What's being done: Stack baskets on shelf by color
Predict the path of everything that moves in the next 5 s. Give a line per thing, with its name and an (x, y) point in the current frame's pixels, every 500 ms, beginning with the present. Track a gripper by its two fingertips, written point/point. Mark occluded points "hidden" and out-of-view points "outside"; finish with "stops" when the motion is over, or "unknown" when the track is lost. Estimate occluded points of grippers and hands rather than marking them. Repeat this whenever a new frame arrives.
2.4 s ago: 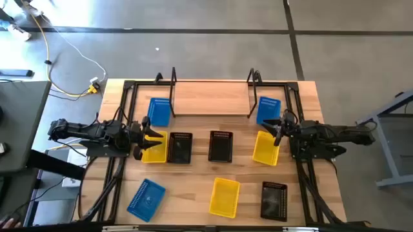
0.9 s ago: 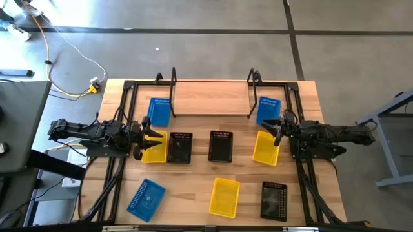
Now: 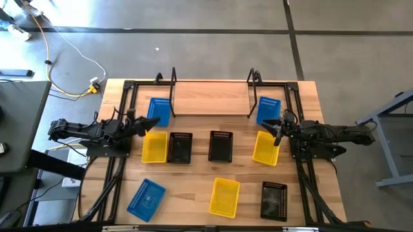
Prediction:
yellow plastic basket: (155, 147) (155, 147) (155, 147) (155, 147) (155, 147) (155, 147) (155, 147) (154, 146) (157, 139) (173, 114) (187, 93)
robot's left gripper: (161, 118)/(161, 119) (156, 111)/(155, 112) (155, 120)/(157, 121) (153, 135)/(156, 136) (153, 149)/(155, 153) (153, 157)/(154, 163) (153, 159)/(153, 164) (152, 162)/(152, 162) (153, 154)/(153, 154) (169, 127)/(169, 128) (188, 101)/(188, 101)
robot's right gripper: (261, 123)/(262, 121) (261, 123)/(262, 121) (261, 123)/(262, 121) (261, 123)/(262, 121) (261, 123)/(262, 121) (261, 123)/(262, 121) (261, 123)/(262, 121) (261, 123)/(262, 121) (261, 123)/(262, 121) (262, 120)/(263, 119) (265, 114)/(265, 113)

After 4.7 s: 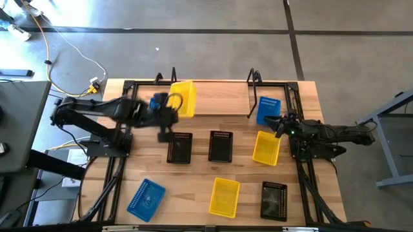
yellow plastic basket: (182, 99) (191, 89) (188, 96) stops
black plastic basket: (221, 146) (221, 146) (221, 146) (221, 146) (221, 146) (221, 146) (221, 146) (222, 143) (227, 131) (230, 117) (233, 104)
robot's left gripper: (179, 114)/(179, 114) (188, 102)/(188, 102) (186, 109)/(186, 109) (183, 107)/(183, 110) (185, 107)/(185, 111) (180, 106)/(180, 111) (175, 106)/(175, 112) (169, 119)/(168, 124) (167, 127)/(167, 132) (167, 130)/(166, 135) (166, 130)/(167, 135)
robot's right gripper: (263, 118)/(264, 117) (266, 113)/(266, 111) (257, 116)/(259, 113) (240, 135)/(241, 132) (225, 153)/(225, 149) (222, 163)/(222, 159) (224, 165)/(224, 161) (226, 161)/(226, 161) (233, 140)/(233, 140) (241, 113)/(241, 113) (240, 110)/(240, 110)

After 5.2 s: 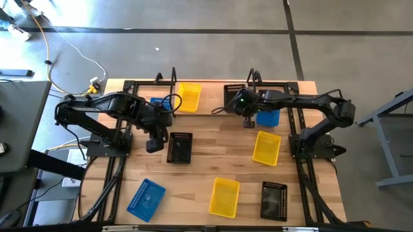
blue plastic basket: (146, 200) (146, 200) (146, 200) (146, 200) (146, 200) (146, 200) (155, 201) (163, 202) (181, 172) (196, 145) (200, 138)
robot's left gripper: (166, 131)/(166, 136) (164, 136)/(166, 140) (156, 147)/(159, 151) (141, 170)/(144, 174) (134, 181)/(138, 184) (137, 186)/(141, 189) (143, 191)/(144, 191) (156, 193)/(157, 193) (172, 166)/(172, 166) (184, 141)/(184, 141) (189, 135)/(189, 135)
robot's right gripper: (240, 111)/(240, 111) (239, 112)/(239, 111) (241, 110)/(242, 107) (237, 119)/(237, 115) (232, 131)/(233, 127) (232, 136)/(233, 132) (233, 139)/(233, 135) (229, 150)/(229, 146) (224, 160)/(222, 156) (215, 161)/(212, 157) (209, 155)/(207, 151)

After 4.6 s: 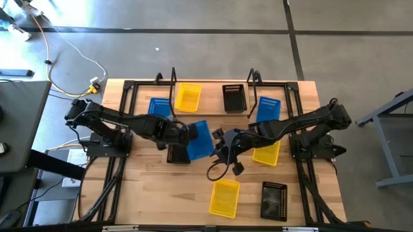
blue plastic basket: (199, 140) (200, 138) (201, 136) (208, 141) (211, 129) (211, 110) (211, 102) (212, 99) stops
robot's left gripper: (187, 138)/(187, 138) (189, 135)/(189, 135) (191, 134)/(192, 134) (190, 135)/(193, 136) (187, 129)/(190, 131) (181, 126)/(183, 128) (181, 127)/(183, 130) (181, 123)/(183, 125) (181, 117)/(183, 119) (181, 119)/(183, 121) (179, 127)/(180, 130)
robot's right gripper: (213, 162)/(211, 157) (208, 153)/(207, 149) (208, 151)/(208, 151) (214, 157)/(214, 157) (213, 145)/(213, 145) (213, 121)/(213, 121) (213, 113)/(213, 113) (213, 108)/(213, 108) (214, 110)/(214, 110) (216, 111)/(216, 107) (230, 138)/(231, 135)

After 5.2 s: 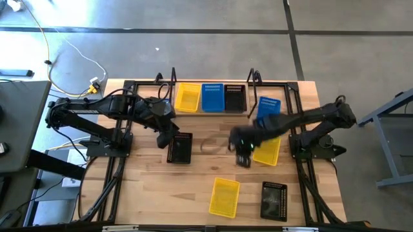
black plastic basket: (274, 201) (274, 201) (274, 201) (274, 201) (273, 200) (262, 195) (244, 170) (236, 120) (233, 90) (235, 93) (235, 95)
robot's left gripper: (179, 129)/(180, 133) (179, 130)/(180, 134) (179, 129)/(180, 134) (179, 129)/(180, 134) (179, 129)/(180, 134) (178, 129)/(179, 134) (164, 124)/(166, 129) stops
robot's right gripper: (236, 156)/(237, 152) (257, 193)/(258, 189) (271, 214)/(271, 210) (271, 221)/(271, 216) (273, 219)/(274, 215) (259, 217)/(259, 217) (243, 186)/(243, 186) (237, 134)/(237, 134) (235, 106)/(235, 106) stops

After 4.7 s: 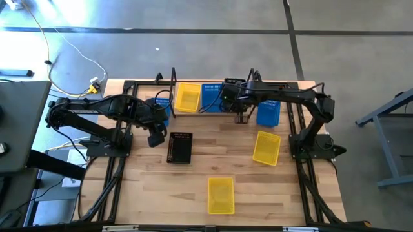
blue plastic basket: (159, 112) (159, 112) (159, 112) (159, 112) (159, 112) (159, 112) (158, 113) (157, 113) (159, 108) (165, 99) (170, 91)
robot's left gripper: (163, 124)/(165, 129) (163, 123)/(165, 128) (159, 125)/(161, 130) (151, 129)/(152, 134) (152, 124)/(152, 129) (155, 123)/(155, 128) (156, 124)/(156, 127) (153, 127)/(153, 127) (149, 120)/(149, 120) (151, 109)/(151, 109) (172, 106)/(172, 106)
robot's right gripper: (237, 106)/(237, 106) (237, 106)/(237, 106) (238, 107)/(238, 103) (236, 103)/(237, 99) (235, 102)/(236, 98) (235, 101)/(236, 97) (236, 101)/(237, 97) (236, 103)/(237, 99) (233, 108)/(235, 104) (234, 115)/(236, 111) (231, 118)/(234, 115)

